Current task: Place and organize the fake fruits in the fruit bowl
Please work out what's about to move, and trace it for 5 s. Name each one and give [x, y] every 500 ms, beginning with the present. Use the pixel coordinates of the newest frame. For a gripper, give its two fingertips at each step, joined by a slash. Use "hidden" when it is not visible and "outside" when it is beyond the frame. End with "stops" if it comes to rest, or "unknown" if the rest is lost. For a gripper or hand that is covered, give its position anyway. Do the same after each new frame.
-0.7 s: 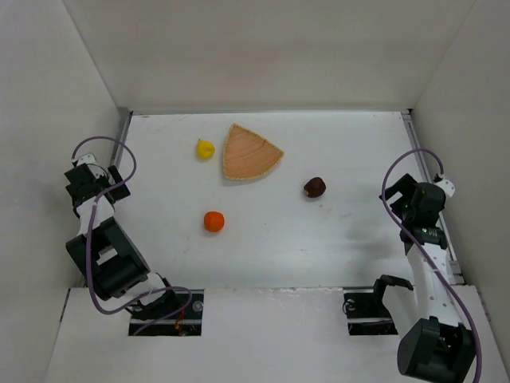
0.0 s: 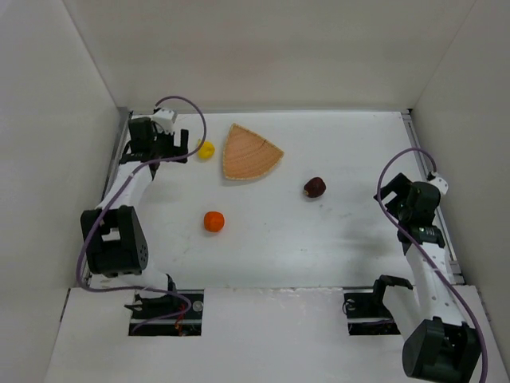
yellow pear: [206, 149] [206, 149] [206, 149] hidden hidden [249, 156] [248, 156] [247, 156] [247, 156] [247, 156] [251, 159]
orange: [214, 222] [214, 222] [214, 222] [214, 222] [214, 222] [214, 222] [214, 222] [214, 221] hidden hidden [242, 149]
robot's left gripper: [161, 146]/[187, 151] [196, 143]/[219, 151] [197, 143]/[213, 149] [198, 143]/[210, 148] [245, 134]/[256, 143] [239, 142]/[258, 159] [216, 177]/[232, 199] [210, 214]/[225, 231] [220, 188]/[232, 200] [237, 131]/[249, 141] [233, 126]/[253, 141]
robot's right gripper: [380, 190]/[402, 207] [378, 192]/[400, 209] [377, 194]/[399, 210] [378, 190]/[400, 207] [375, 190]/[398, 207] [372, 193]/[394, 209] [359, 195]/[381, 210] [355, 196]/[378, 210] [356, 195]/[378, 209] [355, 197]/[377, 210] [327, 191]/[350, 200]

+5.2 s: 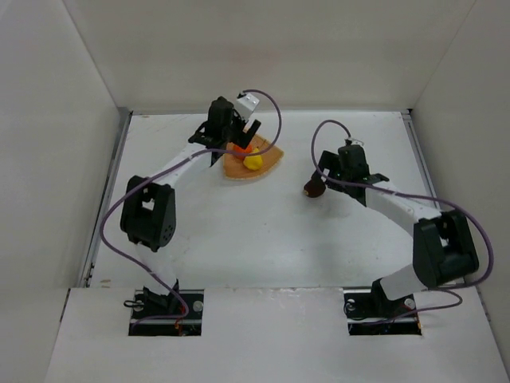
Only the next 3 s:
dark red apple: [315, 188] [315, 188] [304, 176] [272, 150] [265, 150] stops
robot's left gripper: [224, 118]/[247, 134] [153, 157]/[181, 163] [117, 186]/[146, 181] [114, 182]/[142, 177] [114, 180]/[143, 175] [119, 182]/[148, 177] [100, 179]/[130, 168]
robot's right gripper: [313, 177]/[337, 184] [304, 185]/[328, 189] [294, 178]/[314, 180] [260, 145]/[279, 146] [258, 148]/[281, 149] [318, 163]/[345, 167] [360, 183]/[384, 195]

